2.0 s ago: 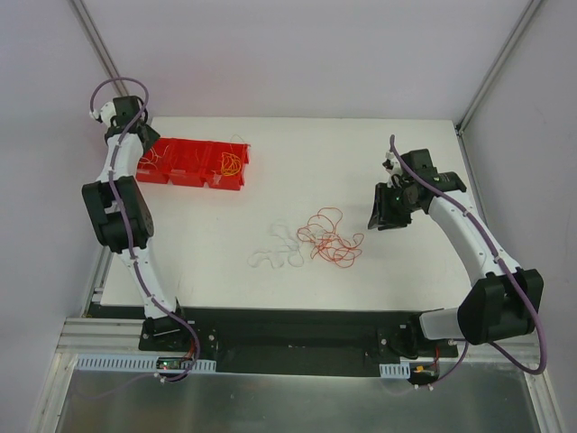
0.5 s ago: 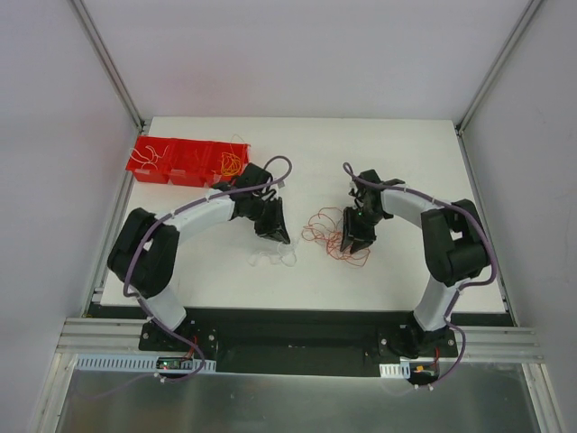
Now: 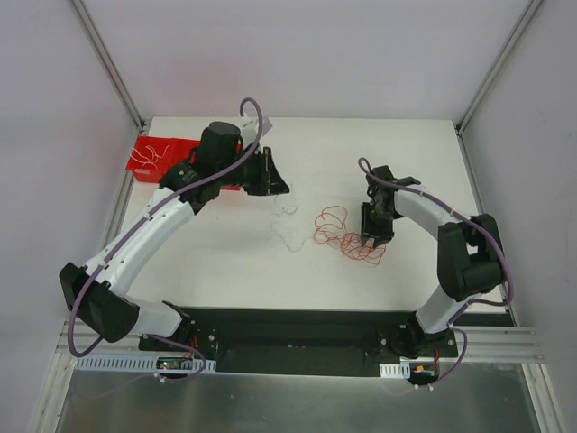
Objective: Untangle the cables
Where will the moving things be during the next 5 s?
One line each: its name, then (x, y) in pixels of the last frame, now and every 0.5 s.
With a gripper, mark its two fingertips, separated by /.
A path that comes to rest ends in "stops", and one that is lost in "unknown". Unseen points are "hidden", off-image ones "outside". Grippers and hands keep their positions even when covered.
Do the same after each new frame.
white cable: (287, 219) (280, 168) (274, 165) (259, 228) (267, 242) (273, 249) (277, 247) (280, 245) stops
robot's left gripper: (289, 189)/(290, 189) (282, 128)/(283, 128) (272, 126)/(273, 126) (269, 183)/(270, 183) (276, 217)/(278, 217) (275, 234)/(279, 234) (260, 237)/(284, 231) (251, 265)/(265, 238) (257, 257)/(262, 231) (264, 245)/(266, 231) (268, 237)/(269, 233)
robot's right gripper: (363, 244)/(373, 246) (344, 215)/(366, 213) (303, 196)/(320, 191) (320, 210)/(339, 209) (331, 226)/(351, 226) (331, 228)/(351, 228) (332, 228)/(352, 228) (335, 228)/(355, 230) (346, 229)/(367, 229) (353, 227)/(375, 227) (355, 227)/(377, 228)

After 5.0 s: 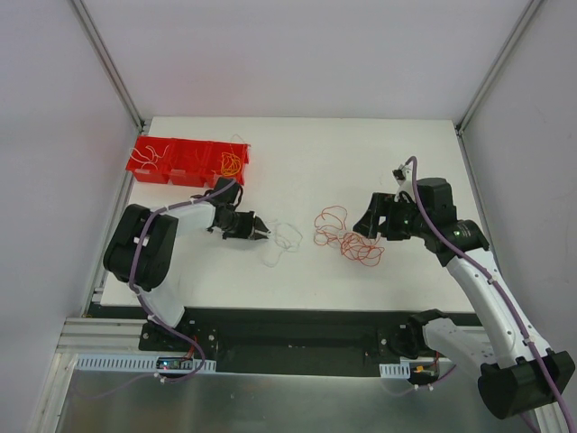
white cable: (281, 242) (270, 234) (215, 188) (160, 143) (139, 132) (143, 147) (148, 161) stops
robot's left gripper: (268, 237)/(269, 233) (259, 213)/(259, 212) (197, 143)/(198, 142) (132, 98)/(133, 97) (133, 116)/(133, 115) (140, 146)/(141, 145) (152, 163)/(154, 162) (141, 160)/(151, 146) (138, 179)/(146, 167) (138, 190)/(145, 179) (133, 189)/(140, 171)
robot's right gripper: (355, 227)/(377, 228) (356, 228)/(378, 228) (355, 229)/(377, 229) (356, 219)/(379, 220) (358, 211)/(381, 213) (357, 211)/(379, 214) (359, 210)/(381, 213) (359, 210)/(381, 214) (359, 215)/(380, 218) stops

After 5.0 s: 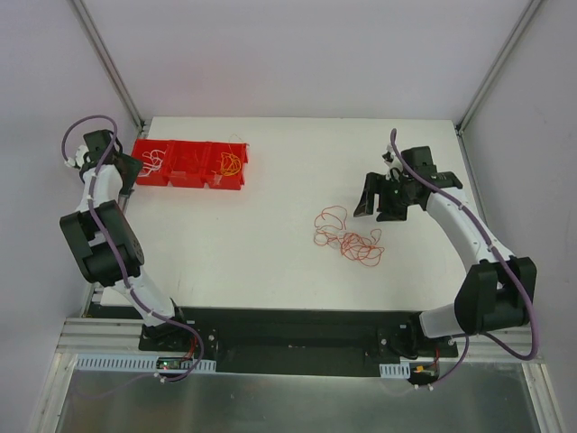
orange cable: (359, 246) (359, 246) (359, 246) (359, 246) (359, 246) (359, 246) (359, 246) (351, 233) (338, 214) (321, 191) (340, 170)
orange cable: (357, 246) (357, 246) (357, 246) (357, 246) (357, 246) (357, 246) (357, 246) (348, 234) (334, 220) (311, 217) (326, 223)
robot's left gripper: (133, 188)/(140, 170) (141, 181)/(143, 173) (141, 172)/(142, 171) (142, 166)/(144, 159) (159, 167)/(167, 154) (282, 241)/(296, 241) (287, 242)/(302, 246) (274, 240)/(293, 244) (291, 189)/(313, 191) (334, 185)/(341, 185) (308, 228)/(313, 226)
robot's right gripper: (356, 214)/(377, 218) (356, 214)/(377, 218) (357, 214)/(378, 218) (357, 215)/(378, 219) (357, 226)/(377, 231) (350, 240)/(366, 246) (344, 236)/(353, 240) (350, 234)/(350, 234) (334, 189)/(334, 189) (338, 148)/(338, 148) (360, 114)/(360, 114)

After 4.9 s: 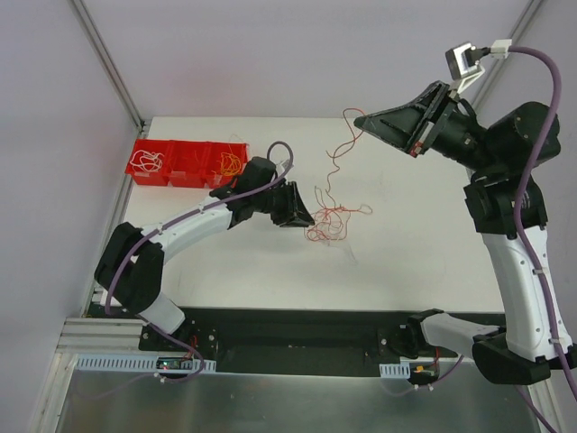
orange cable: (341, 170) (332, 176) (326, 178) (327, 174) (317, 177) (324, 176) (287, 193) (239, 214) (238, 234) (247, 251) (249, 270)
orange cable: (327, 221) (317, 234) stops
robot's left gripper: (310, 223)/(315, 221) (296, 217)/(311, 214) (312, 167)/(324, 169) (323, 158)/(327, 160) (301, 135)/(312, 147) (318, 162)/(319, 162) (293, 164)/(294, 164) (234, 138)/(235, 138) (246, 210)/(248, 210) (246, 251)/(248, 250) (232, 263)/(254, 252)
robot's right gripper: (356, 119)/(356, 119) (355, 117)/(355, 117) (340, 132)/(340, 132) (331, 132)/(331, 132) (324, 132)/(324, 132) (317, 144)/(317, 144) (301, 156)/(302, 158) (321, 157)/(335, 162) (332, 179)/(348, 188) (334, 186)/(351, 196) (334, 187)/(351, 197)

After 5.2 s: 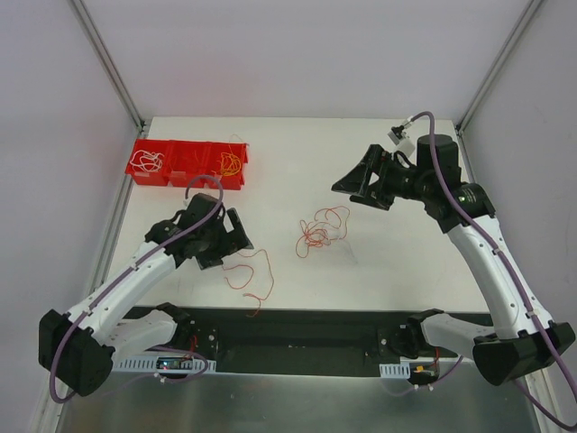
orange cable: (252, 278) (251, 279) (251, 255) (257, 241) (264, 235) (268, 237) (277, 238) (248, 200) (219, 162) (190, 124) (187, 159)
robot's left gripper: (223, 261)/(252, 246) (219, 263)/(247, 253) (233, 224)/(234, 223) (228, 207)/(229, 206) (246, 234)/(251, 232) (258, 231)/(278, 227) (278, 237)/(299, 240) (286, 234)/(287, 234) (241, 200)/(243, 200) (191, 116)/(192, 115) (192, 158)/(193, 157)
robot's right gripper: (334, 187)/(351, 197) (332, 187)/(349, 197) (333, 199)/(352, 206) (332, 200)/(350, 208) (331, 200)/(350, 208) (317, 221)/(337, 224) (335, 217)/(355, 224) (338, 217)/(358, 225) (342, 217)/(361, 225) (341, 217)/(361, 225) (349, 209)/(370, 216)

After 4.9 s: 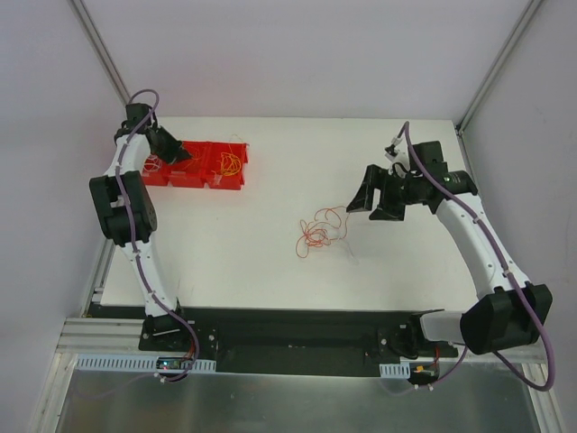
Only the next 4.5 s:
orange cable: (314, 236) (314, 236) (314, 236) (314, 236) (314, 236) (314, 236) (312, 231) (283, 178) (213, 99) (192, 129)
robot's left gripper: (192, 156)/(192, 155) (196, 174)/(199, 171) (178, 155)/(189, 145) (278, 218)/(293, 215) (300, 246)/(315, 246) (306, 252)/(320, 252) (313, 252)/(314, 252) (276, 155)/(277, 156) (223, 108)/(225, 108) (196, 127)/(197, 126)
robot's right gripper: (349, 209)/(370, 216) (348, 207)/(369, 214) (349, 213)/(370, 221) (331, 233)/(351, 239) (331, 243)/(346, 250) (334, 247)/(348, 255) (338, 249)/(350, 255) (344, 248)/(357, 255) (346, 242)/(360, 250) (339, 227)/(355, 232)

